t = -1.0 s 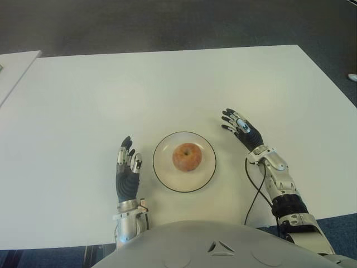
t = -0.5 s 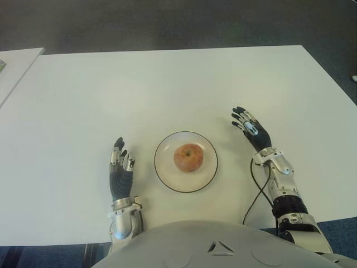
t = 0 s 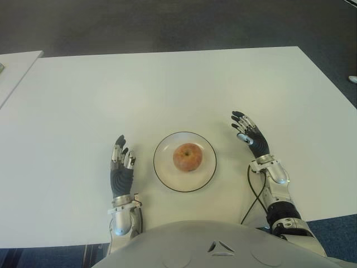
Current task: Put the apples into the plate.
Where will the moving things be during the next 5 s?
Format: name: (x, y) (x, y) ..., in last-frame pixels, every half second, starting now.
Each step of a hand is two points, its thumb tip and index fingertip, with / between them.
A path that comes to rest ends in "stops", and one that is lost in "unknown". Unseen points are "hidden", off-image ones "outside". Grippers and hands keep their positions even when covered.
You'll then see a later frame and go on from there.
right robot hand: (238, 135)/(233, 112) (233, 132)/(230, 109) (229, 131)/(228, 108) (226, 131)/(227, 108) (222, 133)/(226, 112) (219, 136)/(226, 116) (217, 138)/(226, 119) (216, 139)/(225, 119) stops

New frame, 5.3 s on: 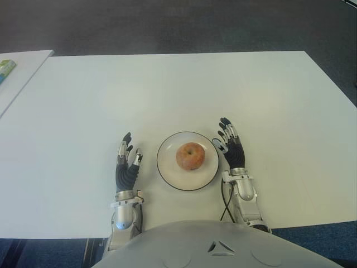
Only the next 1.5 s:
left robot hand: (139, 149)/(129, 134) (140, 145)/(131, 130) (141, 141)/(132, 127) (141, 137)/(133, 123)

